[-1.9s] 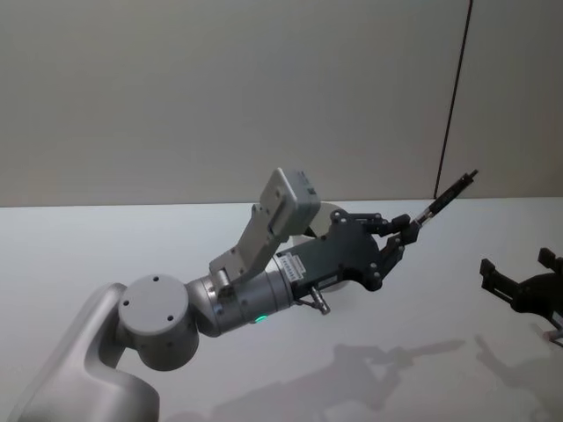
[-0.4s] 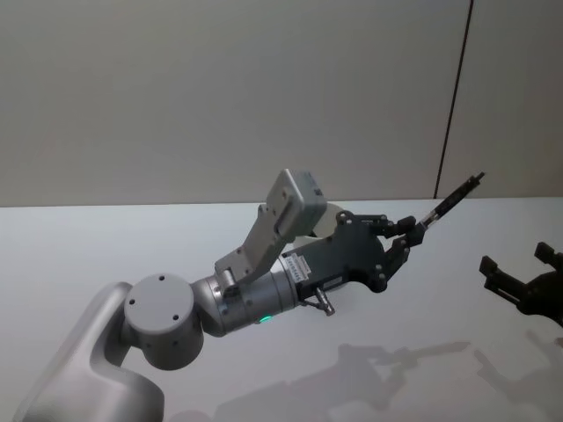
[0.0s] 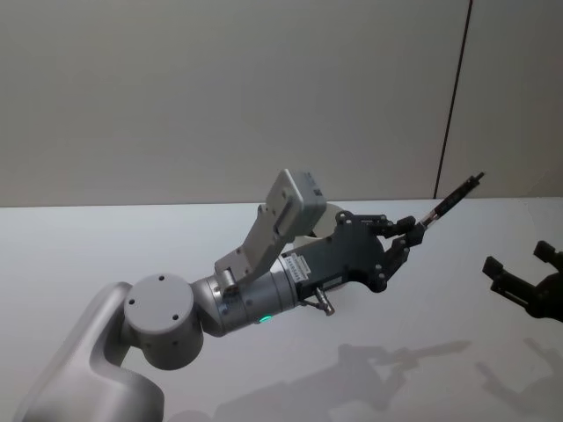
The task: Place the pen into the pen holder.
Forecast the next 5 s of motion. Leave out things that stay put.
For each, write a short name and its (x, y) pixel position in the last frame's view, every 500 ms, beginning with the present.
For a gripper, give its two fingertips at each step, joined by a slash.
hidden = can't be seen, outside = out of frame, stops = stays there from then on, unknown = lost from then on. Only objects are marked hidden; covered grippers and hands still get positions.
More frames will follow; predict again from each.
robot's right gripper: (488, 266)/(539, 249) (494, 266)/(535, 249) (498, 256)/(531, 243) (488, 241)/(518, 232) (467, 229)/(497, 225) (447, 229)/(476, 224) (439, 226)/(467, 221) (439, 216)/(464, 213) (436, 208)/(461, 206) (431, 207)/(456, 204) (438, 198)/(462, 194)

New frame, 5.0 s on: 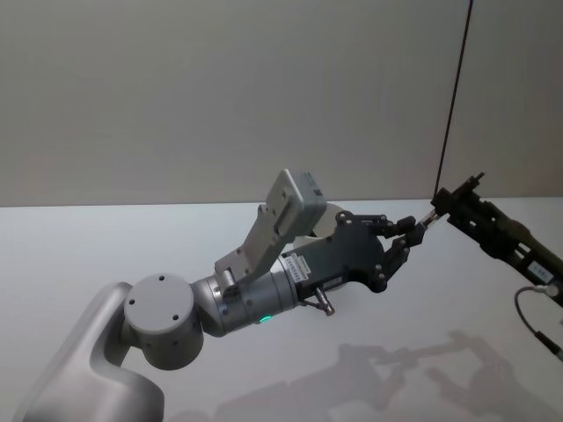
black pen: (432, 216) (432, 216) (434, 216) (434, 216) (432, 216) (435, 214) (437, 212) (438, 214) (447, 211) (464, 201) (470, 186)
robot's left gripper: (411, 225)/(417, 233) (411, 225)/(417, 233) (411, 225)/(417, 233) (411, 225)/(417, 233) (411, 225)/(417, 233) (411, 224)/(417, 232) (409, 219)/(422, 238) (402, 207)/(433, 250) (398, 202)/(436, 255) stops
robot's right gripper: (438, 198)/(462, 194) (450, 193)/(475, 191) (444, 196)/(469, 194) (438, 198)/(458, 195) (449, 193)/(457, 192) (456, 190)/(461, 189) (458, 187)/(463, 187) (456, 188)/(462, 188) (464, 189)/(471, 187) (480, 179)/(487, 177) (485, 160)/(492, 157)

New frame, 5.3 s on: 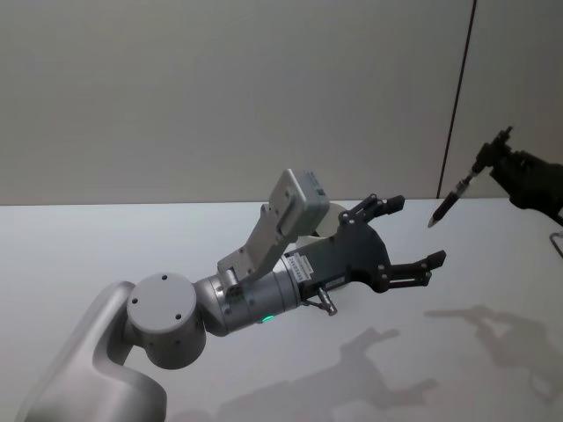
black pen: (470, 177) (455, 167) (442, 160) (431, 154) (416, 149) (400, 147) (388, 147) (377, 148) (363, 152) (352, 159) (339, 194)
robot's right gripper: (481, 152)/(488, 149) (468, 143)/(474, 140) (455, 136)/(461, 134) (443, 130)/(448, 127) (426, 124)/(431, 121) (409, 122)/(415, 119) (394, 123)/(399, 120) (381, 123)/(387, 120) (369, 127)/(374, 124) (358, 134)/(363, 132) (350, 145)/(358, 141)

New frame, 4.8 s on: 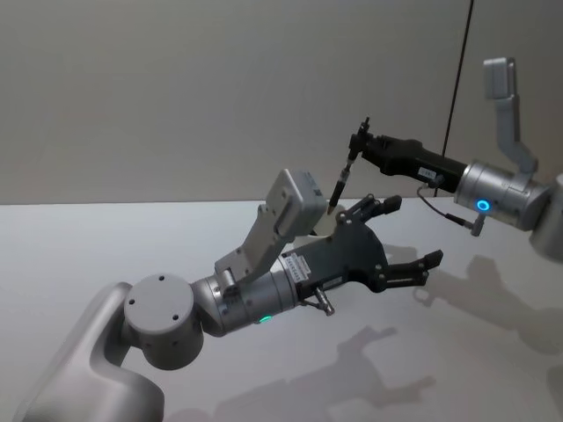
black pen: (348, 165) (321, 252) stops
robot's right gripper: (354, 141)/(359, 138) (343, 153)/(359, 144) (343, 156)/(370, 142) (362, 150)/(389, 136) (392, 154)/(422, 139) (426, 169)/(461, 153) (460, 192)/(501, 176) (482, 210)/(527, 195) (490, 217)/(536, 202) stops

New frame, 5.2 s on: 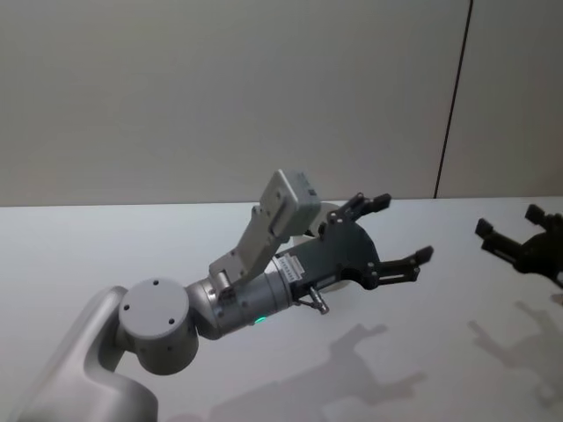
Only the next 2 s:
robot's left gripper: (388, 200)/(427, 252) (348, 196)/(393, 241) (309, 195)/(357, 233) (271, 197)/(323, 231) (236, 202)/(292, 231)
robot's right gripper: (482, 226)/(530, 211) (444, 247)/(499, 229) (432, 251)/(491, 233) stops

